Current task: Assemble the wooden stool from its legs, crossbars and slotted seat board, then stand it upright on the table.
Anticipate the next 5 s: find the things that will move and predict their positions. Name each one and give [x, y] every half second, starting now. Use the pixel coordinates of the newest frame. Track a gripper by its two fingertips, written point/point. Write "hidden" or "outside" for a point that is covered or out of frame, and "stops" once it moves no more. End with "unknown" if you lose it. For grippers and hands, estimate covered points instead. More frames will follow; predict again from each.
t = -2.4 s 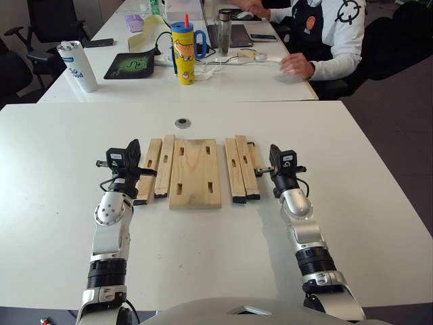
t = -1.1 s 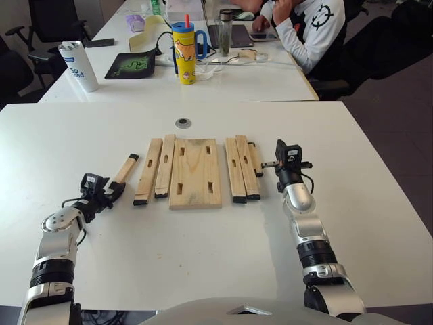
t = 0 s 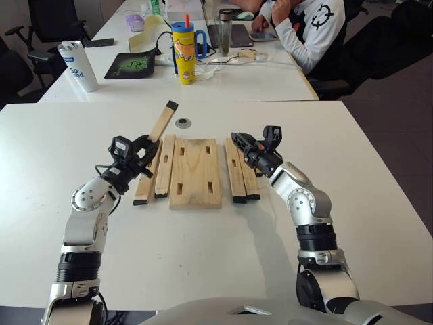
short wooden crossbar: [160, 127] [206, 134] [224, 137] [236, 139] [249, 144] [251, 145] [249, 144] [244, 142] [240, 143] stops
slotted wooden leg: [247, 167] [247, 167] [247, 167] [247, 167] [247, 167] [248, 167] [251, 166] [254, 165] stops
left gripper: [148, 135]/[160, 141] [192, 142]/[202, 149] [209, 144]/[218, 153] [182, 142]/[191, 147] [154, 142]/[162, 144] [153, 145]/[157, 145] [153, 142]/[158, 143] [155, 141]/[160, 142] stops
right gripper: [231, 133]/[234, 138] [224, 123]/[228, 131] [222, 119]/[227, 129] [236, 124]/[241, 132] [250, 129]/[255, 137] [252, 131]/[257, 139] [249, 130]/[255, 135] [240, 132]/[248, 133] [239, 114]/[250, 112] [248, 12]/[252, 12] [233, 107]/[237, 106]

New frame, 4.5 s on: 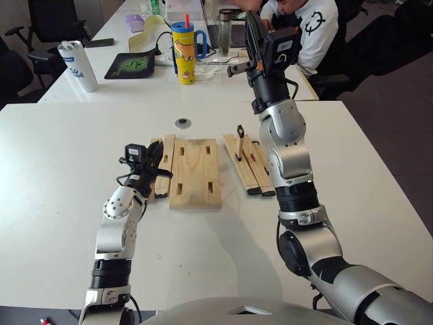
short wooden crossbar: [240, 143] [240, 143] [240, 143] [240, 143] [240, 143] [240, 143] [237, 143] [232, 135] [219, 108] [208, 127] [207, 135]
slotted wooden leg: [241, 165] [241, 165] [241, 165] [241, 165] [241, 165] [240, 164] [237, 163] [230, 154] [212, 125] [194, 141] [191, 146]
left gripper: [158, 141]/[162, 142] [158, 139]/[162, 140] [158, 139]/[162, 140] [157, 143]/[161, 143] [156, 147]/[160, 148] [156, 148]/[160, 149] [156, 146]/[160, 147] [158, 144]/[163, 144] [170, 140]/[176, 137] [175, 135]/[180, 127] [159, 127]/[164, 117]
right gripper: [248, 12]/[252, 12] [233, 107]/[237, 106] [235, 108]/[239, 107] [260, 60]/[265, 59] [241, 173]/[252, 168] [237, 178]/[252, 172] [235, 176]/[250, 170] [231, 168]/[246, 161] [219, 145]/[233, 133] [210, 161]/[221, 144] [209, 168]/[218, 150]

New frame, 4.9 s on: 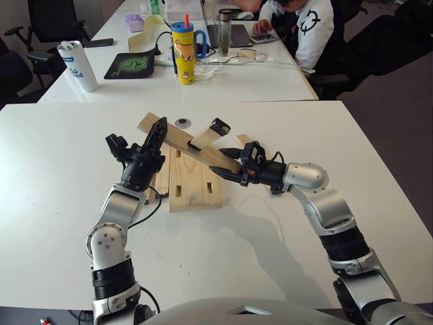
short wooden crossbar: [208, 135] [198, 134] [141, 115] [145, 117] [149, 119] [164, 127] [178, 138] [187, 138] [200, 144] [205, 149] [207, 152]
slotted wooden leg: [191, 146] [181, 145] [128, 134] [131, 135] [134, 135] [146, 140] [156, 144] [160, 142] [169, 140] [173, 142] [174, 143]
slotted wooden seat board: [194, 174] [194, 174] [194, 174] [194, 174] [201, 168] [213, 161] stops
left gripper: [160, 127]/[165, 117] [150, 128]/[155, 119] [93, 124]/[94, 114] [97, 124]/[99, 114] [101, 124]/[103, 114] [116, 126]/[120, 117] [130, 127]/[137, 119] [136, 122]/[146, 114] [150, 121]/[162, 115] [155, 124]/[171, 120] [137, 108]/[154, 104]
right gripper: [209, 167]/[219, 150] [209, 173]/[217, 153] [215, 192]/[219, 169] [211, 202]/[212, 181] [214, 201]/[216, 182] [221, 193]/[225, 176] [216, 196]/[222, 177] [216, 196]/[223, 177] stops

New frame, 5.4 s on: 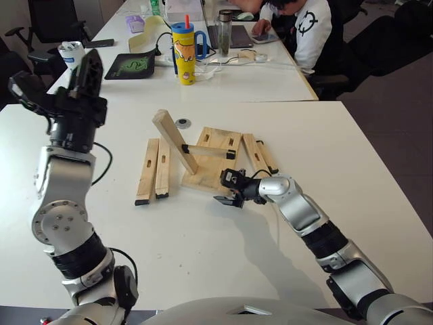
slotted wooden leg: [148, 171] [149, 171] [148, 171] [149, 170] [147, 131] [176, 72] [203, 52] [214, 57] [218, 64] [246, 81] [266, 92]
left gripper: [87, 56]/[96, 49] [119, 168]/[131, 164] [133, 183]/[151, 183] [135, 185]/[152, 187] [129, 147]/[148, 149] [146, 92]/[171, 100] [166, 76]/[193, 88] [178, 83]/[202, 97] [188, 89]/[210, 108] [165, 97]/[186, 110] [153, 110]/[175, 116]
right gripper: [213, 197]/[221, 179] [211, 181]/[227, 163] [216, 191]/[228, 172] [217, 191]/[229, 172] [247, 144]/[263, 129] [237, 66]/[246, 75] [230, 23]/[234, 43] [251, 4]/[255, 17] [252, 0]/[258, 14] [278, 26]/[284, 39] [297, 47]/[304, 58]

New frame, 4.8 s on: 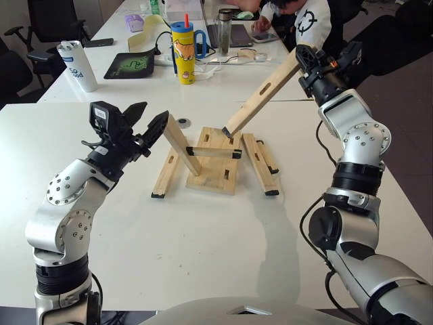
short wooden crossbar: [214, 153] [214, 153] [229, 152] [236, 151] [237, 151] [237, 151] [235, 148] [233, 144] [232, 143] stops
slotted wooden leg: [181, 144] [181, 144] [196, 146] [203, 147] [203, 147] [204, 148] [201, 149] stops
slotted wooden leg: [267, 92] [266, 93] [275, 118] [276, 136] [275, 139] [274, 140] [270, 139] [267, 138] [266, 139] [262, 137] [261, 139]
slotted wooden seat board: [216, 160] [216, 160] [221, 159] [225, 159] [226, 159] [226, 160] [224, 160] [222, 159] stops
left gripper: [147, 102]/[168, 111] [162, 121]/[187, 125] [185, 131]/[210, 134] [193, 134]/[215, 134] [193, 135]/[214, 136] [194, 137]/[214, 138] [190, 139]/[211, 138] [190, 138]/[211, 137] [190, 138]/[210, 137] [189, 139]/[208, 138] [191, 145]/[209, 145]
right gripper: [298, 46]/[304, 58] [296, 47]/[303, 58] [297, 77]/[306, 85] [298, 98]/[310, 105] [294, 103]/[309, 110] [291, 107]/[309, 113] [283, 106]/[301, 112] [279, 105]/[298, 110] [277, 107]/[295, 113] [272, 106]/[290, 112] [269, 110]/[288, 114]

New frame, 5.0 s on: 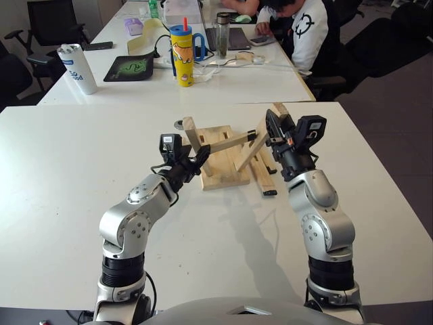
left gripper: [191, 145]/[209, 145] [187, 132]/[209, 131] [173, 95]/[197, 98] [170, 85]/[195, 89] [234, 58]/[264, 70] [241, 102]/[256, 106] [233, 119]/[247, 119] [224, 135]/[231, 142] [223, 137]/[229, 145] [221, 140]/[227, 148] [221, 139]/[226, 148]

